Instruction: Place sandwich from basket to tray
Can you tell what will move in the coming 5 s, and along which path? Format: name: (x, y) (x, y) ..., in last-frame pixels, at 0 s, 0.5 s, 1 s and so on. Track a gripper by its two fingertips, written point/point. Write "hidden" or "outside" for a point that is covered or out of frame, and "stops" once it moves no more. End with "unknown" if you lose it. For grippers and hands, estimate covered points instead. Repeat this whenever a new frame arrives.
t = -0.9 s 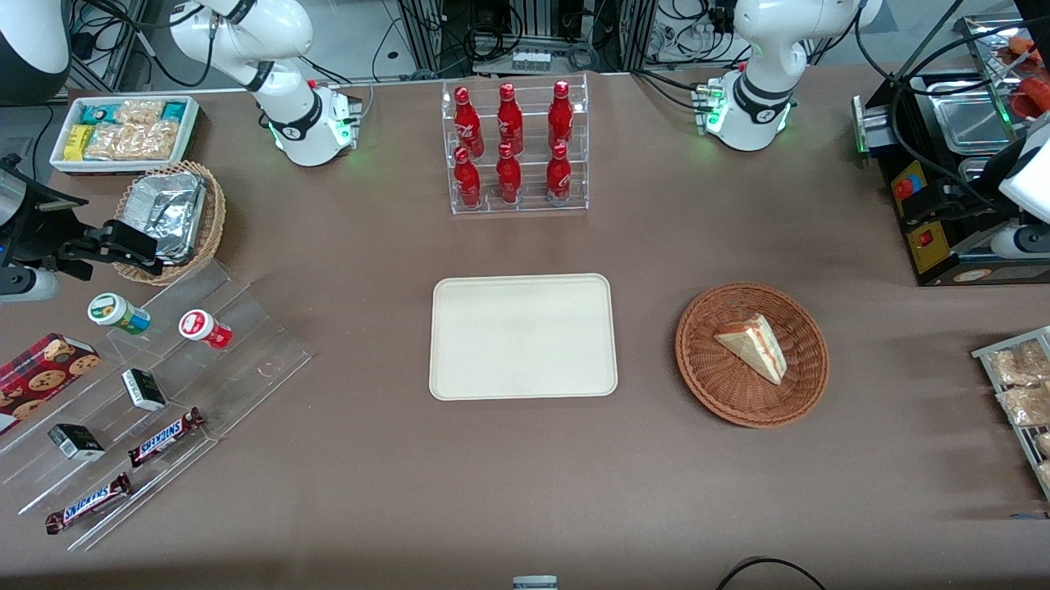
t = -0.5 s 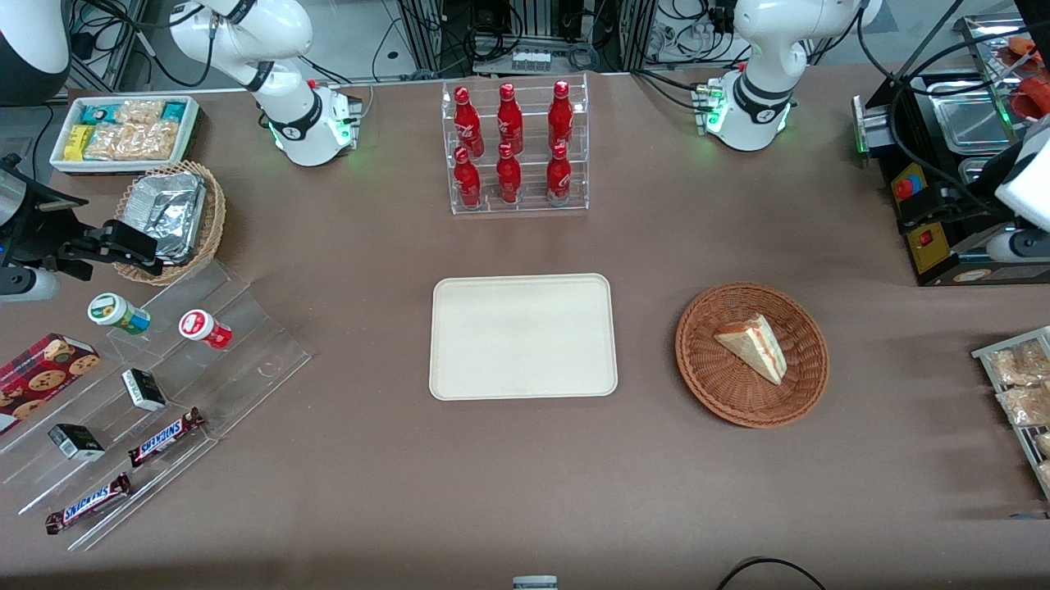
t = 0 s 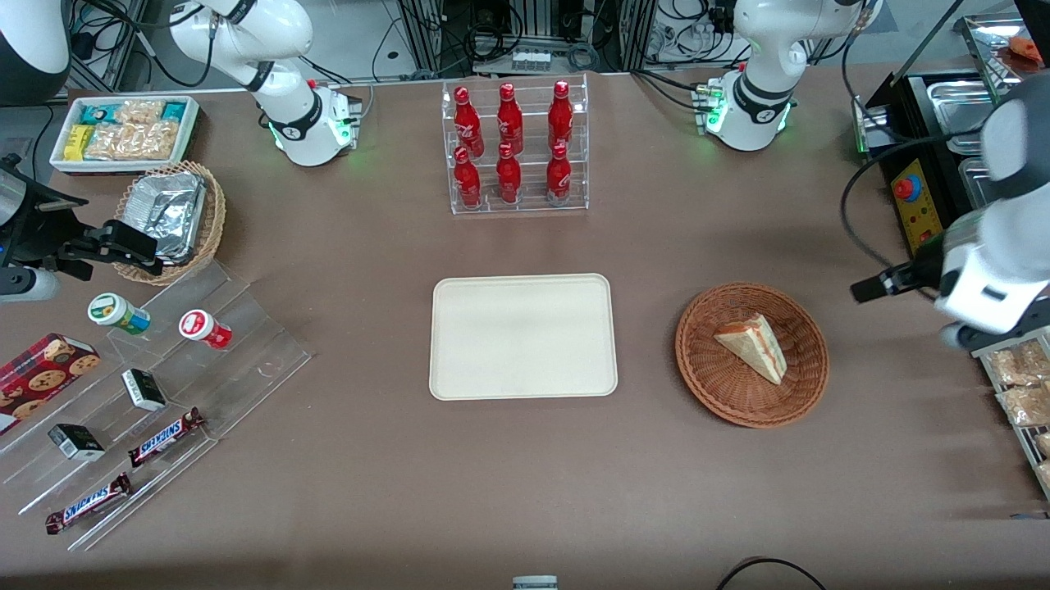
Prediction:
triangular sandwich: (755, 347) (755, 347) (755, 347) (755, 347) (755, 347) (755, 347) (754, 347) (753, 345) (701, 346) (616, 351) (572, 357)
gripper: (860, 291)/(917, 272) (815, 343)/(853, 305) (775, 359)/(800, 321) (751, 346)/(775, 312) (747, 343)/(771, 309) (745, 345)/(766, 316) (753, 346)/(760, 336) (770, 334)/(775, 328) (701, 320)/(708, 315) (596, 321)/(604, 318) (562, 328)/(570, 326)

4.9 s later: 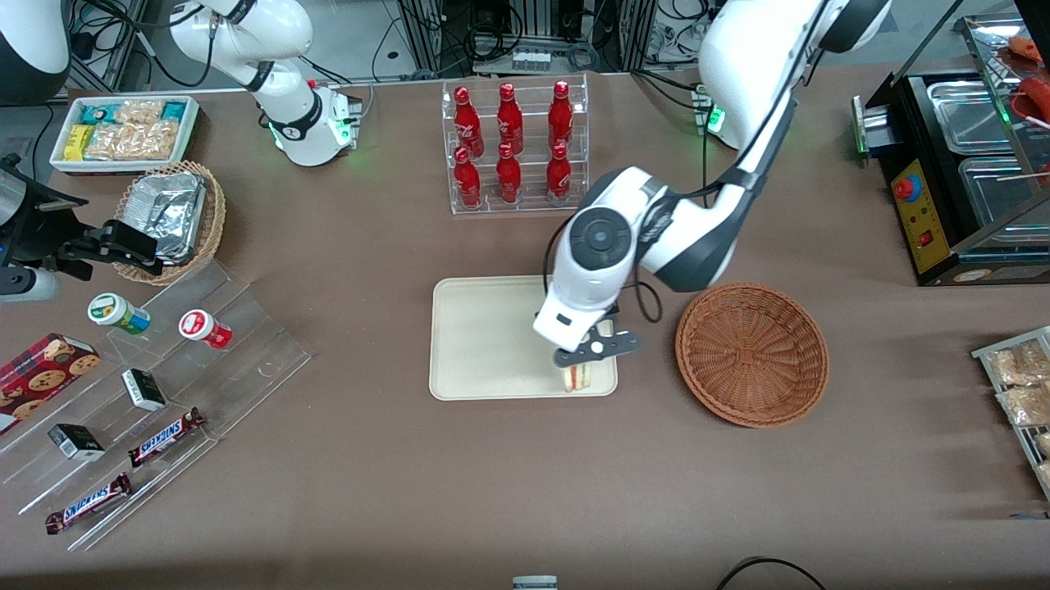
triangular sandwich: (574, 357) (566, 355) (558, 352) (550, 349) stops
gripper: (569, 330)/(576, 328) (554, 326)/(561, 325) (549, 325)/(556, 324) (545, 328)/(556, 326) (528, 334)/(569, 328) (576, 325)/(628, 310) (676, 313)/(732, 289) (774, 291)/(837, 272) (848, 246)/(914, 237) (859, 237)/(926, 231) (866, 234)/(934, 235)

